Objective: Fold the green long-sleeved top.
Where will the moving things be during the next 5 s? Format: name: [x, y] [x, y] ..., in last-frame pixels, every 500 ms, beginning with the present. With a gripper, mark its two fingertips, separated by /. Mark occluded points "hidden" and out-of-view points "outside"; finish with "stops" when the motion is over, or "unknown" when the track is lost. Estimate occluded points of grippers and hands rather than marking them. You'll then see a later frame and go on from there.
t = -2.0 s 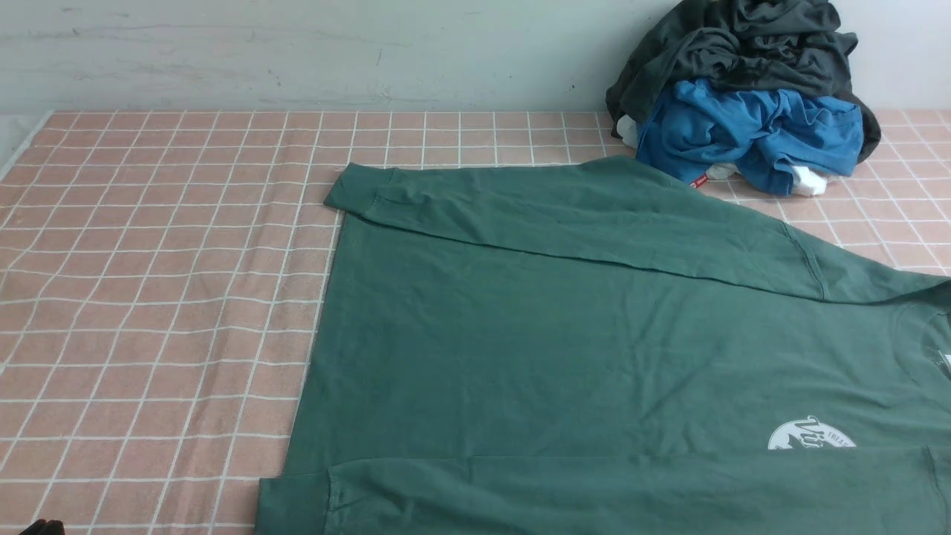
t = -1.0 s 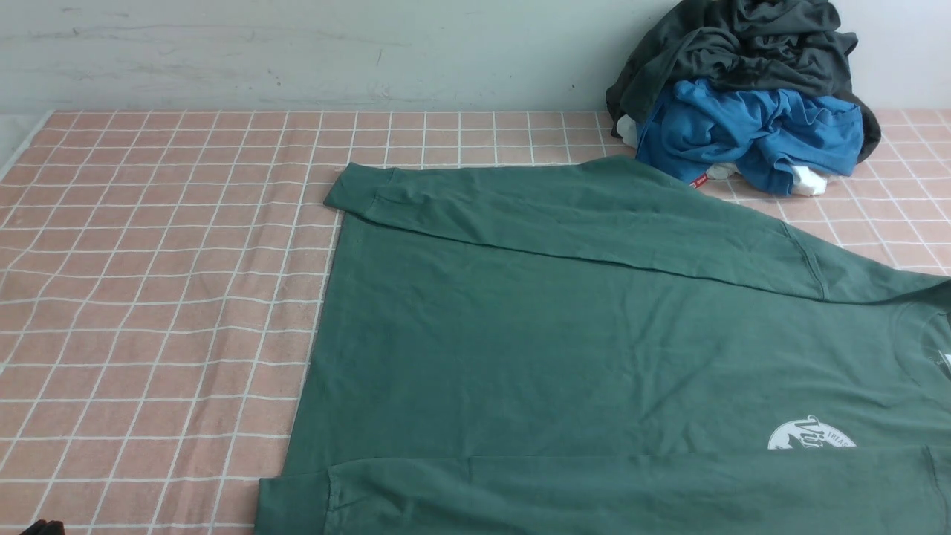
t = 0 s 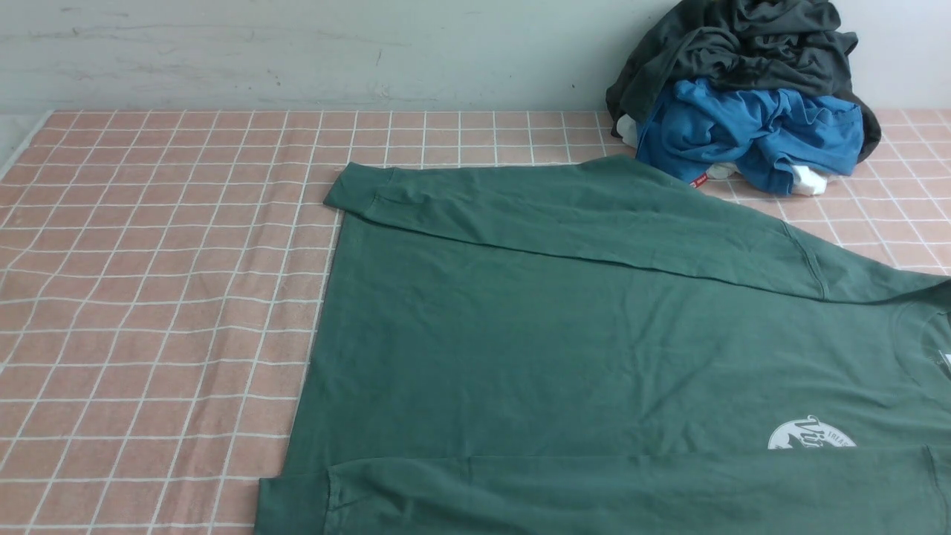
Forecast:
robot's left gripper: outside outside [240, 452]/[245, 453] [257, 498]/[286, 502] [300, 322]/[303, 323] [324, 245]/[333, 247] [316, 178]/[353, 176] [338, 170]/[338, 170] [298, 300]/[298, 300] [275, 325]/[315, 337] outside
robot's right gripper: outside outside [822, 426]/[823, 426] [786, 383]/[786, 383] [785, 376]/[786, 376] [786, 375]/[787, 375] [775, 371]/[776, 370] [759, 391]/[760, 390] [771, 383]/[772, 383] [773, 393]/[773, 392] [770, 416]/[771, 415]

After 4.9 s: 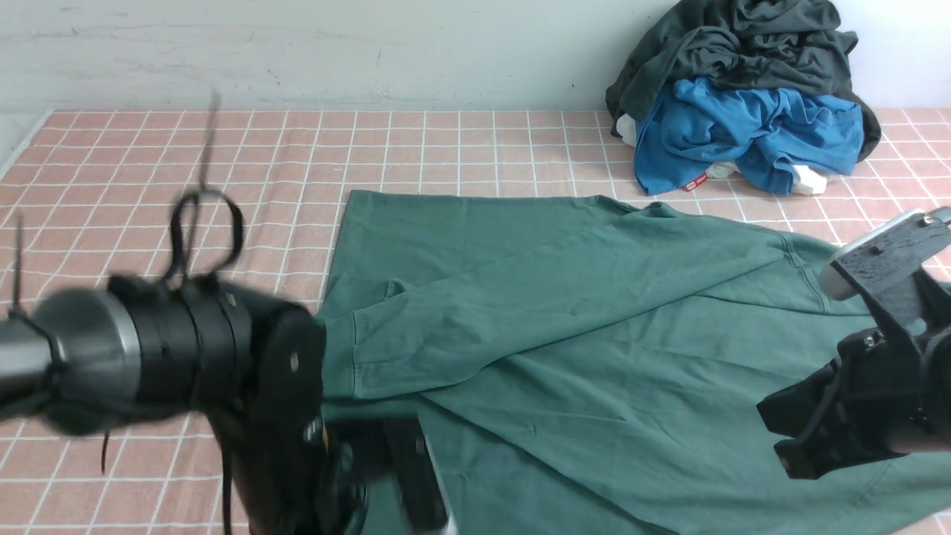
green long-sleeved top: [612, 377] [612, 377] [609, 380] [609, 381] [609, 382] [609, 382] [608, 366] [604, 292] [606, 269] stops
robot's left gripper: outside outside outside outside outside outside [307, 496]/[308, 496] [325, 168]/[325, 168] [321, 151]/[349, 159] [357, 193]/[383, 198] [361, 293]/[363, 294]
robot's right gripper: [771, 414]/[771, 413] [767, 415]/[767, 415] [829, 427]/[832, 422] [911, 468]/[910, 455] [925, 516]/[923, 462] outside/[930, 504] [941, 464]/[941, 462] [850, 205]/[851, 204] [798, 202]/[815, 191] [832, 295]/[856, 294] [930, 310]/outside

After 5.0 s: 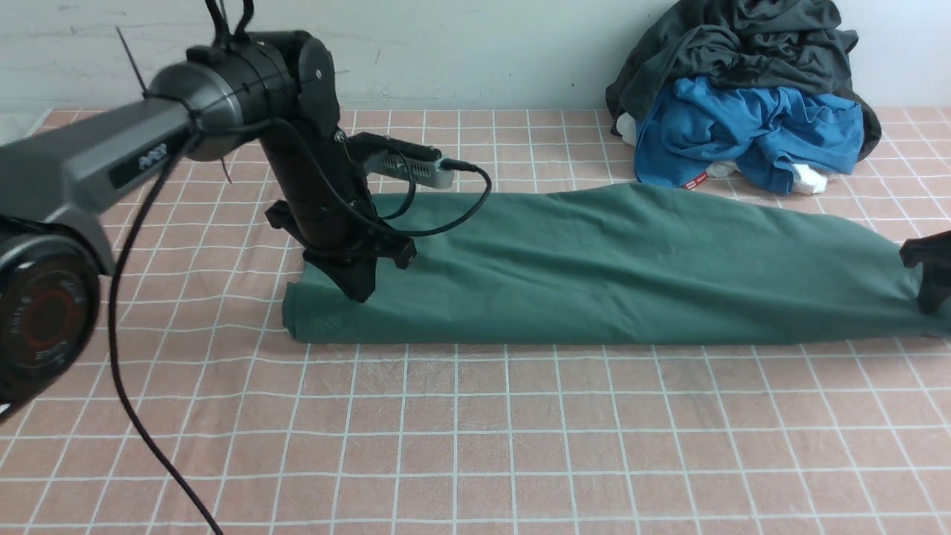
green long-sleeved top: [606, 269] [612, 269] [591, 259] [532, 268] [515, 272] stops
robot's left gripper: [361, 293]/[363, 294] [232, 221]/[234, 222] [14, 469]/[18, 470] [40, 496]/[44, 497] [45, 485]/[48, 486] [45, 469]/[48, 469] stops
robot's right gripper: [930, 310]/outside [938, 317]/[950, 319] [906, 70]/[918, 69] [414, 193]/[424, 191] [368, 190]/[394, 183] [384, 223]/[384, 223] [701, 81]/[701, 81] [728, 422]/[728, 422] [811, 497]/[811, 497] outside outside

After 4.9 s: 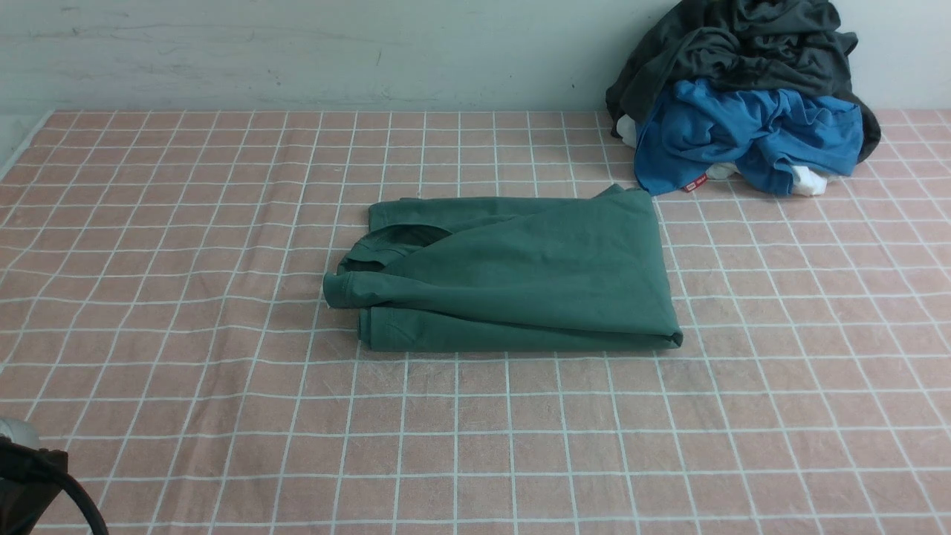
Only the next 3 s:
robot's left gripper: [45, 469]/[49, 469] [46, 469]/[49, 470] [40, 522]/[44, 522] outside stops

